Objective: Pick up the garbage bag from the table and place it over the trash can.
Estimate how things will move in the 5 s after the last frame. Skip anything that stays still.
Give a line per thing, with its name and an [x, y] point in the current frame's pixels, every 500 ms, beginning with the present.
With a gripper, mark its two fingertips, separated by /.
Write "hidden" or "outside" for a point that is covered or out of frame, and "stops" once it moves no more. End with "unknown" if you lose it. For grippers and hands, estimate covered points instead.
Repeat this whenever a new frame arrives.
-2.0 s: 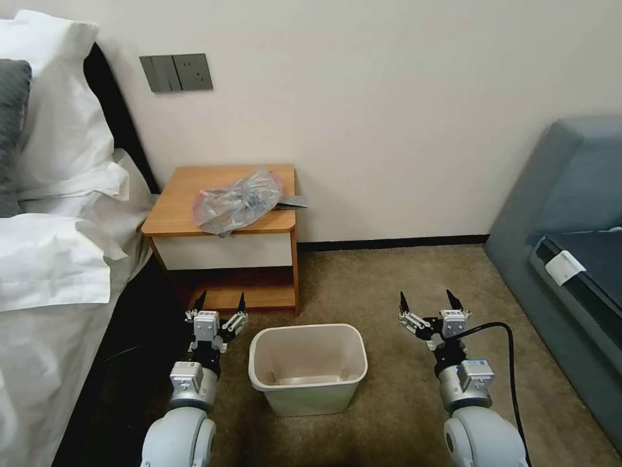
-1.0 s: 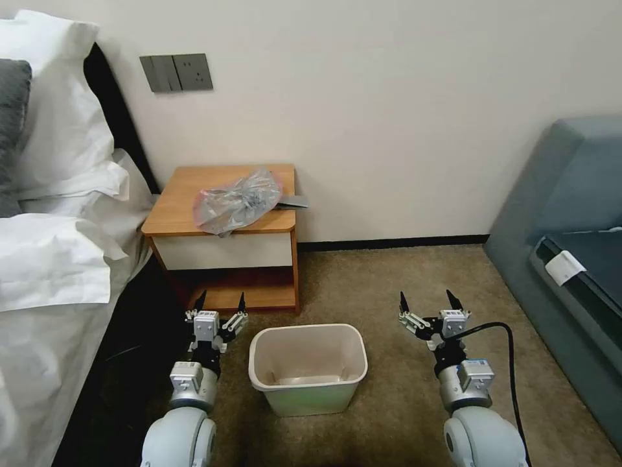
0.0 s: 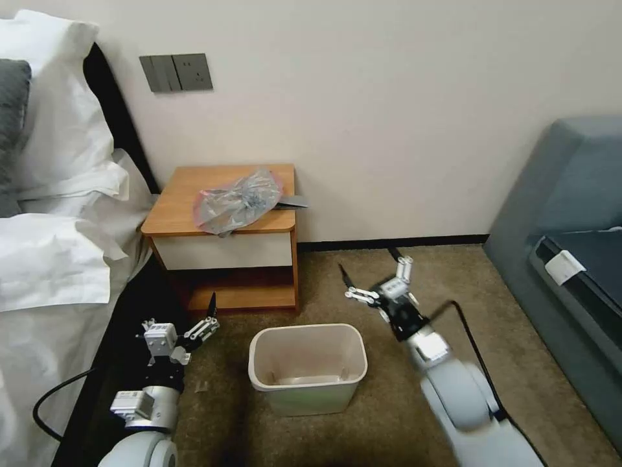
gray garbage bag: [242, 201] [242, 201] [242, 201] [242, 202] [243, 202] [243, 208] [242, 242] [241, 313] [248, 365] [250, 369] [257, 365]
robot's left gripper: [166, 296]/[214, 293] [164, 301]/[212, 299] [165, 309]/[212, 306] [162, 310]/[209, 306] [161, 310]/[209, 305] [158, 310]/[206, 304] [136, 291]/[185, 280] [130, 287]/[178, 274] [134, 290]/[181, 277] [136, 294]/[183, 280] [142, 291]/[187, 278]
robot's right gripper: [386, 245]/[343, 268] [336, 192]/[319, 226] [315, 179]/[306, 212] [304, 188]/[300, 207] [298, 200]/[298, 201] [300, 200]/[300, 200] [306, 242]/[306, 242] [299, 309]/[298, 309] [313, 329]/[313, 330] [316, 336]/[314, 346] [355, 310]/[349, 348]

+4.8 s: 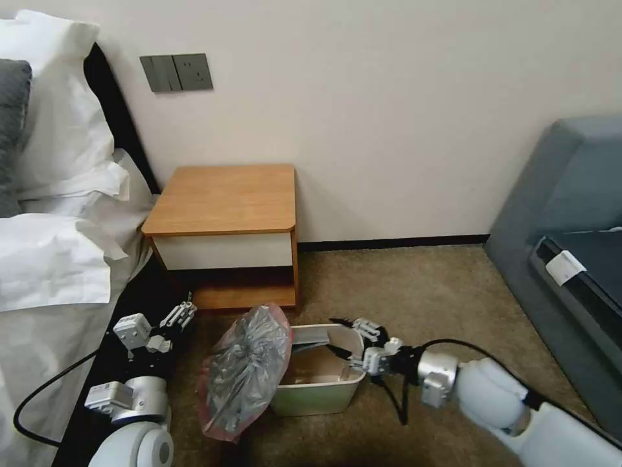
gray garbage bag: [251, 370] [266, 357] [272, 353] [275, 351] [276, 349] [277, 349] [277, 349] [269, 349] [245, 331] [248, 325] [249, 326]
pale green trash can: [308, 370] [308, 370] [308, 370] [308, 370] [308, 370] [308, 370] [307, 370] [297, 368] [272, 337] [276, 321] [278, 320]
robot's left gripper: [140, 292]/[186, 279] [147, 297]/[191, 284] [223, 299]/[257, 288] [233, 342]/[265, 329] [229, 346]/[264, 338] [232, 354]/[269, 346] [237, 355]/[264, 348] [244, 355]/[250, 354] [220, 320]/[223, 320] [226, 299]/[228, 299] [222, 301]/[225, 301]
robot's right gripper: [334, 321]/[330, 347] [368, 286]/[356, 333] [365, 279]/[345, 323] [358, 289]/[337, 334] [358, 289]/[337, 334] [357, 291]/[336, 336] [357, 292]/[336, 337] [358, 292]/[335, 337] [350, 275]/[317, 317] [298, 268]/[267, 308] [288, 277]/[264, 313]

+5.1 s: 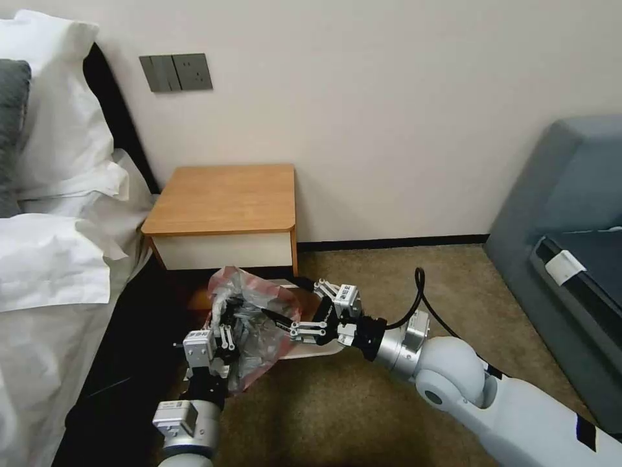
gray garbage bag: [249, 326] [251, 326] [252, 328] [263, 314] [259, 308] [252, 303] [239, 300] [241, 300] [244, 300] [246, 300] [242, 294]
pale green trash can: [278, 320] [281, 320] [280, 321] [280, 318] [271, 312] [261, 306] [250, 303] [251, 303] [253, 302] [255, 302] [247, 288]
robot's left gripper: [223, 301]/[226, 301] [227, 301]/[230, 301] [224, 302]/[227, 302] [223, 300]/[225, 300] [216, 292]/[219, 292] [198, 292]/[200, 292] [186, 290]/[189, 289] [190, 287]/[193, 286] [195, 288]/[198, 287] [194, 288]/[197, 287] [177, 283]/[180, 282]
robot's right gripper: [288, 279]/[265, 314] [272, 294]/[266, 304] [274, 292]/[274, 293] [302, 253]/[302, 253] [327, 257]/[327, 257] [348, 254]/[335, 273] [324, 280]/[285, 281] [304, 301]/[267, 302] [289, 299]/[273, 301] [280, 303]/[280, 303] [293, 323]/[292, 323]

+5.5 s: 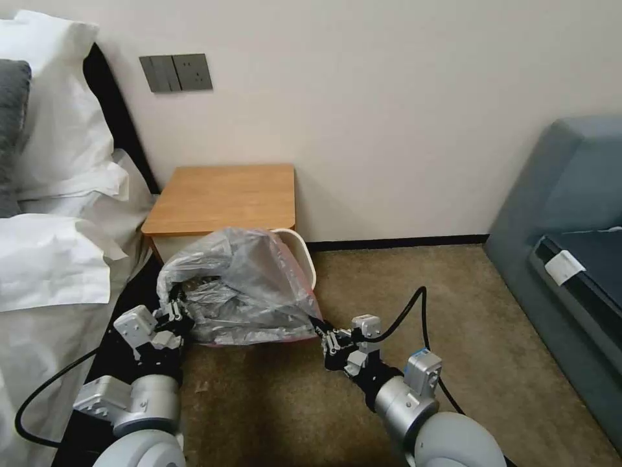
gray garbage bag: [238, 289] [235, 293] [237, 298] [248, 302] [253, 301] [254, 298] [255, 295] [262, 290] [276, 286] stops
pale green trash can: [239, 275] [237, 281] [239, 288] [248, 292] [251, 292] [250, 290] [251, 289] [260, 285] [276, 282] stops
robot's left gripper: [174, 280]/[176, 279] [170, 287]/[172, 286] [174, 288]/[177, 287] [188, 289]/[191, 288] [189, 286]/[192, 285] [188, 286]/[191, 285] [189, 288]/[191, 287] [204, 283]/[206, 281] [222, 285]/[224, 283] [226, 286]/[228, 284] [209, 292]/[211, 291]
robot's right gripper: [312, 319]/[311, 319] [321, 313]/[309, 320] [337, 273]/[298, 297] [337, 265]/[295, 292] [323, 276]/[303, 288] [313, 281]/[313, 281] [321, 267]/[321, 267] [334, 265]/[334, 265] [335, 264]/[335, 264] [340, 265]/[340, 265] [347, 268]/[330, 282]

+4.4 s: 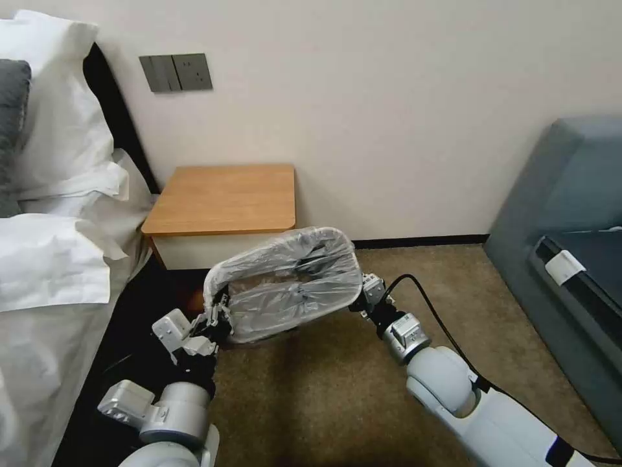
gray garbage bag: [282, 284] [278, 286] [274, 288] [272, 295] [272, 304] [271, 313] [270, 315] [268, 317] [267, 320] [270, 324] [276, 328]
pale green trash can: [282, 283] [277, 284] [272, 285] [270, 291] [269, 301] [268, 311] [268, 313] [267, 315] [266, 319] [269, 322] [275, 326]
robot's left gripper: [226, 286]/[228, 284] [209, 291]/[212, 289] [208, 292]/[210, 291] [208, 293]/[210, 292] [210, 298]/[211, 297] [210, 298]/[212, 297] [210, 297]/[212, 297] [209, 298]/[211, 298] [211, 299]/[213, 298] [208, 300]/[210, 300] [214, 309]/[216, 309]
robot's right gripper: [339, 264]/[339, 264] [344, 268]/[331, 279] [371, 274]/[337, 304] [383, 253]/[342, 287] [415, 217]/[364, 256] [327, 245]/[299, 285] [270, 296]/[267, 303] [266, 301]/[266, 301] [257, 309]/[257, 309] [253, 310]/[253, 310] [277, 311]/[277, 311]

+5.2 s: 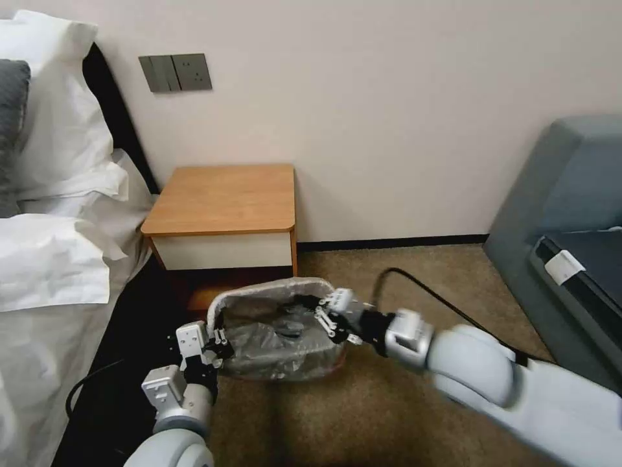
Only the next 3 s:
gray garbage bag: [278, 330] [292, 355] [305, 375] [307, 386] [306, 376] stops
pale green trash can: [277, 328] [291, 353] [305, 373] [307, 385] [306, 376] stops
robot's left gripper: [220, 315]/[222, 314] [235, 335]/[237, 335] [251, 353]/[253, 352] [255, 363]/[257, 363] [246, 362]/[265, 358] [228, 353]/[268, 345] [195, 303]/[240, 299]
robot's right gripper: [298, 298]/[298, 298] [373, 241]/[351, 251] [404, 236]/[362, 249] [398, 233]/[355, 249] [396, 238]/[354, 253] [390, 242]/[349, 256] [395, 283]/[351, 293]

